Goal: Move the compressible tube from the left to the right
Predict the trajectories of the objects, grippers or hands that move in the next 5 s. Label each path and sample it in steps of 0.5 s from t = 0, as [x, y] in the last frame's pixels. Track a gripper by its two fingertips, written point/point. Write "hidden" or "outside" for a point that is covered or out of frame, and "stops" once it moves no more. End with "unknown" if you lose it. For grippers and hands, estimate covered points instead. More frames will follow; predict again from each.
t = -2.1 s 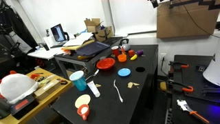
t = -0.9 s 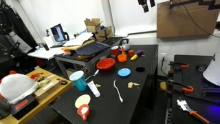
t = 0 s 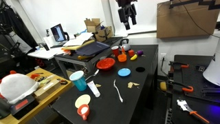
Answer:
gripper: [134, 25]/[128, 29] [126, 32]/[120, 36] [119, 39]/[113, 45] [112, 46]/[106, 52] [108, 51]/[101, 57] [105, 55]/[96, 61] [103, 59]/[94, 66] [101, 66]/[90, 73] [96, 70]/[84, 78] [95, 73]/[83, 81] [97, 76]/[84, 84]

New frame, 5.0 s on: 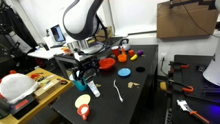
white squeeze tube: [94, 89] [94, 89] [94, 89] [94, 89] [94, 89] [95, 88] [96, 85] [98, 77] [102, 69] [109, 60] [116, 51]
gripper: [97, 76]/[84, 84] [99, 80]/[87, 88] [100, 82]/[89, 91] [101, 86]/[90, 95] [102, 90]/[94, 95] [99, 91]/[95, 94] [99, 88]/[95, 91] [101, 81]/[97, 84] [105, 73]/[100, 75] [112, 64]/[107, 65] [119, 54]/[114, 55]

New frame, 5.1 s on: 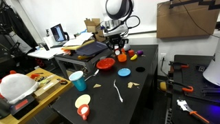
white squeeze tube: [117, 50] [124, 47] [131, 44] [137, 41] [137, 38] [136, 37] [135, 38] [135, 38] [136, 39] [137, 42] [138, 44]
gripper: [120, 54]/[115, 54] [127, 50]/[122, 51] [135, 48]/[131, 49] [140, 44]/[137, 45] [141, 41]/[137, 42] [138, 39]/[135, 40] [137, 40]/[134, 41] [137, 40]/[134, 42] [138, 40]/[135, 42] [139, 41]/[136, 42] [138, 43]/[135, 44]

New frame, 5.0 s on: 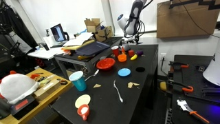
gripper: [138, 43]/[135, 44] [139, 44]/[135, 45] [138, 41]/[131, 42] [140, 35]/[132, 37] [142, 31]/[134, 34] [139, 28]/[131, 32] [135, 27]/[127, 31] [133, 27]/[125, 32] [130, 27]/[122, 32] [128, 29]/[121, 34] [128, 30]/[121, 36]

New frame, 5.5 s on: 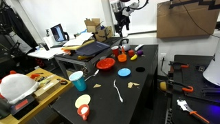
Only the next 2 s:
gripper: [127, 30]/[121, 36] [129, 25]/[123, 31] [127, 22]/[120, 26] [124, 23]/[116, 26] [123, 23]/[114, 25]

